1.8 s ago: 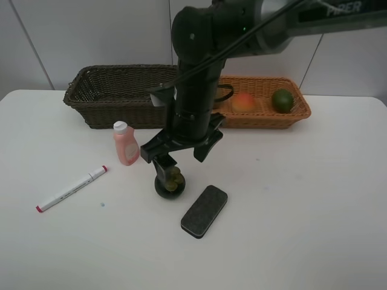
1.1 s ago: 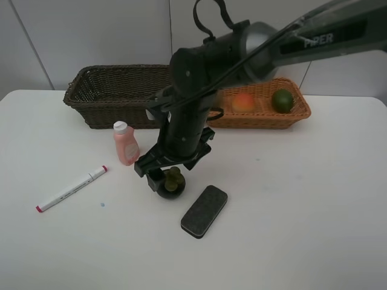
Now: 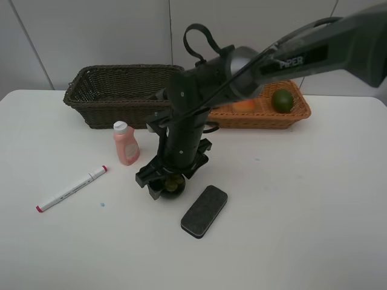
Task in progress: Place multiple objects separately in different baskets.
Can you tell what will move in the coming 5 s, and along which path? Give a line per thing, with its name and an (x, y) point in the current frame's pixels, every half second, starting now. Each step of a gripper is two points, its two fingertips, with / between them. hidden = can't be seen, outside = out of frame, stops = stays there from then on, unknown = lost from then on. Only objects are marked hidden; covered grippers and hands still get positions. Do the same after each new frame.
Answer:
dark mangosteen: (170, 184) (169, 184) (169, 182) (194, 135) (219, 88) (242, 78) (258, 83) (263, 86) (256, 93) stops
right gripper: (155, 199)/(189, 178) (156, 197)/(185, 179) (155, 195)/(182, 178) (180, 144)/(207, 131) (206, 94)/(233, 85) (231, 82)/(254, 77) (248, 87)/(268, 82) (255, 87)/(276, 83) (252, 84)/(280, 80) (249, 90)/(284, 88) (244, 103)/(284, 110)

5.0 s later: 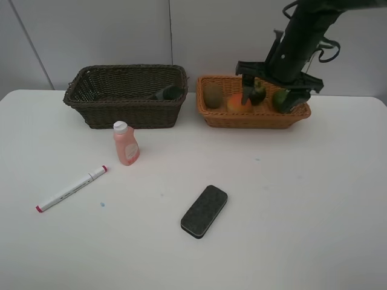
right gripper: (244, 105)/(284, 112) (219, 127)/(269, 137) (188, 188)/(242, 202) (185, 190)/(234, 209) (180, 191)/(225, 214) (180, 201)/(222, 222) (180, 205)/(222, 227) (179, 206)/(221, 228) (180, 209)/(218, 228) (182, 211)/(215, 229) (185, 214)/(212, 227)

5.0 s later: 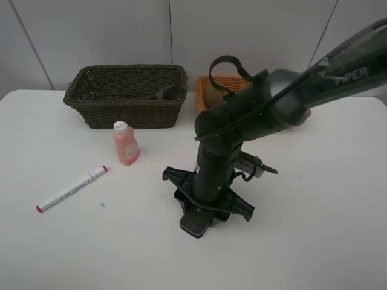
black and blue board eraser: (203, 211) (203, 211) (204, 204) (202, 134) (188, 68) (169, 52) (150, 49) (142, 55) (138, 58) (133, 68) (125, 89)
right gripper: (185, 214)/(212, 227) (185, 214)/(212, 227) (186, 206)/(213, 219) (185, 133)/(214, 142) (172, 67)/(202, 72) (155, 55)/(180, 58) (138, 59)/(158, 61) (131, 66)/(148, 68) (126, 74)/(145, 69) (124, 78)/(141, 65) (125, 79)/(136, 65)

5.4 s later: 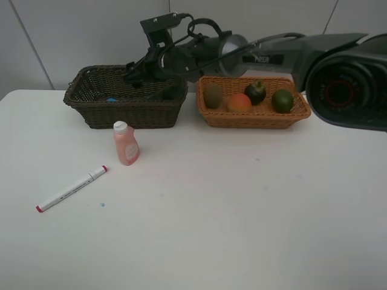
right gripper: (125, 80)/(132, 65) (136, 78)/(133, 61) (151, 45)/(141, 30) (172, 6)/(165, 0) outside outside outside outside outside outside outside

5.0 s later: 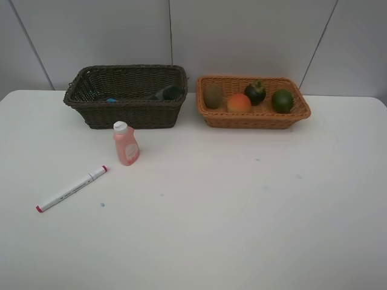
left gripper: outside outside outside outside outside outside outside outside outside (33, 181)/(23, 165) (58, 192)/(48, 176)

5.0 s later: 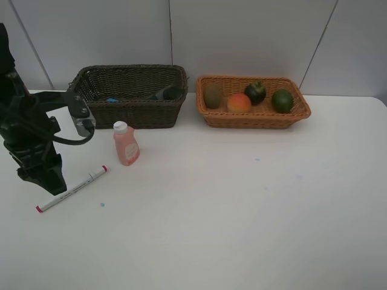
left gripper: (60, 193)/(50, 176) (72, 198)/(61, 181) (75, 198)/(64, 181) (78, 201)/(66, 184) (79, 203)/(67, 186) (79, 202)/(67, 185) (79, 202)/(67, 185) (79, 202)/(67, 185) (78, 202)/(67, 185) (76, 199)/(68, 187) (74, 196)/(70, 189)

